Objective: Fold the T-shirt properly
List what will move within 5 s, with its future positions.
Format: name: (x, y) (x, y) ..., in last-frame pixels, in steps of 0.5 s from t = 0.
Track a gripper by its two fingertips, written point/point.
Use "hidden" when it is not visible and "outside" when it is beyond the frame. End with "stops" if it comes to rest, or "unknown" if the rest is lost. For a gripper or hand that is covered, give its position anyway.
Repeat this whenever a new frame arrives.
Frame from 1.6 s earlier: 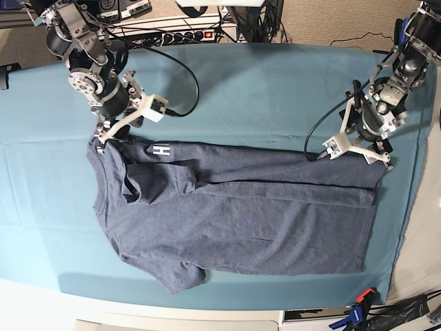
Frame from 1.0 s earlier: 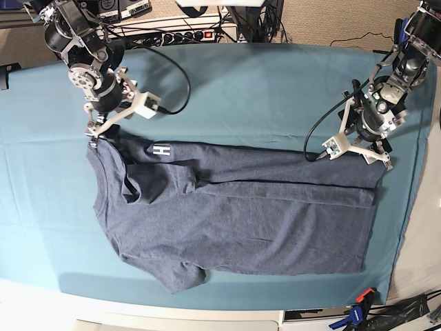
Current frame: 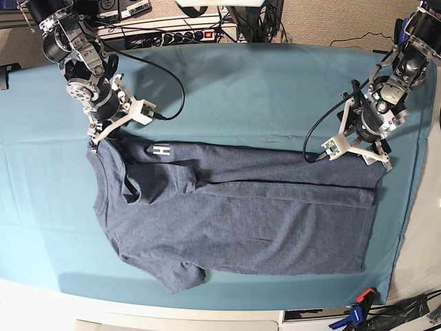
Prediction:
robot's left gripper: (358, 154)/(347, 135) (357, 155)/(346, 136) (357, 155)/(346, 136) (357, 155)/(346, 136) (357, 155)/(346, 136) (358, 161)/(347, 142) (371, 161)/(362, 142) (366, 162)/(361, 144) (368, 177)/(363, 159) (369, 166)/(369, 165) (368, 164)/(368, 163)
robot's right gripper: (117, 124)/(111, 140) (119, 135)/(116, 145) (108, 131)/(103, 145) (105, 135)/(99, 149) (101, 134)/(94, 150) (99, 138)/(98, 142) (100, 140)/(99, 142) stops

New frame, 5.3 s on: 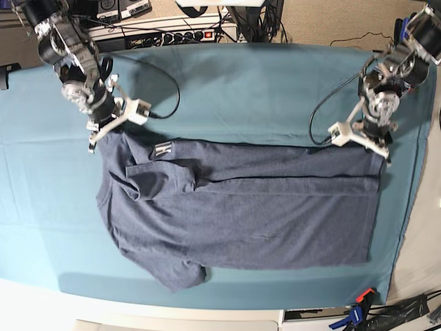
blue-grey T-shirt: (234, 205) (235, 179) (234, 166) (233, 153) (231, 142) (229, 138) stops
robot's left gripper: (369, 151)/(369, 150) (379, 118)/(379, 117) (386, 96)/(385, 95) (379, 79)/(378, 78) (380, 73)/(379, 72) (379, 68)/(379, 67) (384, 74)/(379, 63) (393, 77)/(386, 62) (378, 89)/(369, 74) (375, 131)/(362, 116) (377, 160)/(364, 145)
robot's right gripper: (110, 134)/(110, 136) (94, 101)/(94, 103) (92, 89)/(92, 90) (96, 69)/(96, 70) (82, 71)/(82, 73) (79, 70)/(79, 71) (79, 62)/(75, 78) (75, 61)/(71, 78) (90, 85)/(85, 102) (76, 143)/(63, 158) (91, 153)/(74, 164)

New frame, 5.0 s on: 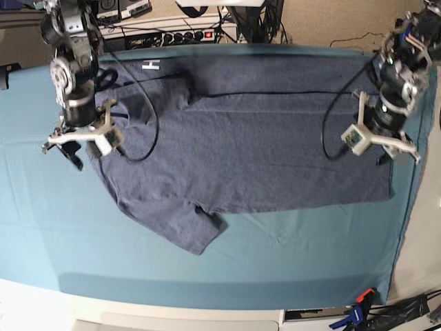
robot's left gripper: (377, 160)/(364, 145) (366, 173)/(353, 158) (339, 213)/(325, 205) (359, 226)/(348, 227) (395, 225)/(386, 231) (397, 190)/(389, 198) (396, 184)/(387, 191) (381, 189)/(373, 196) (376, 189)/(376, 190) stops
robot's right gripper: (91, 153)/(74, 164) (84, 191)/(67, 198) (113, 233)/(96, 236) (141, 234)/(124, 237) (160, 225)/(144, 234) (161, 224)/(146, 234) (161, 224)/(147, 235) (162, 225)/(147, 235) (157, 228)/(142, 238) (125, 255)/(110, 252) (135, 230)/(122, 227)

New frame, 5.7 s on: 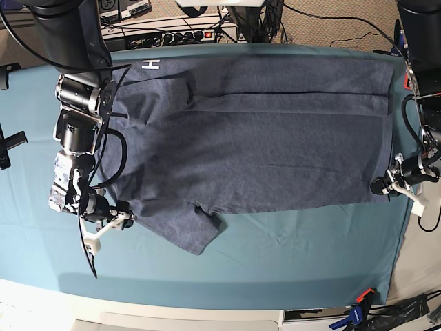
blue-grey T-shirt: (229, 138) (229, 138) (229, 138) (229, 138) (229, 138) (229, 138) (230, 138) (232, 138) (237, 137) (238, 119) (238, 108)
robot's left gripper: (375, 190)/(374, 191) (375, 190)/(374, 191) (374, 191)/(374, 191) (374, 191)/(374, 191) (374, 191)/(374, 191) (374, 191)/(374, 191) (374, 191)/(374, 191) (380, 193)/(379, 194) (379, 191)/(378, 192) (398, 175)/(398, 175) (406, 146)/(405, 146)
robot's right gripper: (132, 215)/(118, 212) (143, 209)/(130, 207) (139, 212)/(126, 211) (127, 214)/(114, 213) (133, 209)/(119, 208) (144, 208)/(132, 206) (138, 205)/(138, 205) (139, 205)/(139, 205) (137, 191)/(136, 191) (129, 153)/(128, 153) (116, 132)/(116, 133)

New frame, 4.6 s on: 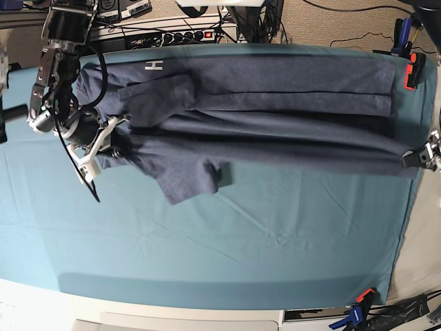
blue-grey T-shirt: (238, 116) (238, 105) (238, 104) (237, 101) (237, 100) (235, 98) (233, 96) stops
robot's left gripper: (403, 167)/(403, 168) (405, 142)/(405, 143) (403, 142)/(403, 142) (403, 134)/(402, 134) (397, 126)/(396, 126) (407, 130)/(406, 130) (402, 109)/(402, 109) (402, 108)/(401, 107) (402, 107)/(401, 106) (402, 106)/(401, 106) (401, 100)/(400, 100)
robot's right gripper: (127, 148)/(126, 149) (110, 130)/(109, 130) (98, 125)/(97, 125) (99, 117)/(98, 118) (98, 117)/(97, 117) (98, 117)/(97, 117) (98, 117)/(97, 117) (98, 113)/(97, 114) (98, 108)/(97, 108) (98, 101)/(97, 102) (98, 98)/(98, 98)

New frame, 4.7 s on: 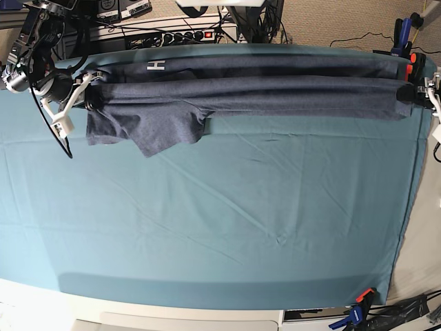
robot's left gripper: (400, 99)/(400, 99) (401, 100)/(400, 100) (401, 100)/(400, 100) (405, 101)/(396, 99) (407, 125)/(398, 119) outside/(435, 145) outside/(434, 144) outside/(433, 136) stops
robot's right gripper: (98, 98)/(98, 98) (99, 98)/(98, 99) (96, 115)/(92, 117) (98, 122)/(85, 127) (109, 134)/(95, 138) (138, 134)/(125, 137) (168, 145)/(157, 148) (152, 150)/(139, 150) (153, 148)/(144, 148) (153, 142)/(152, 142) (149, 136)/(148, 137)

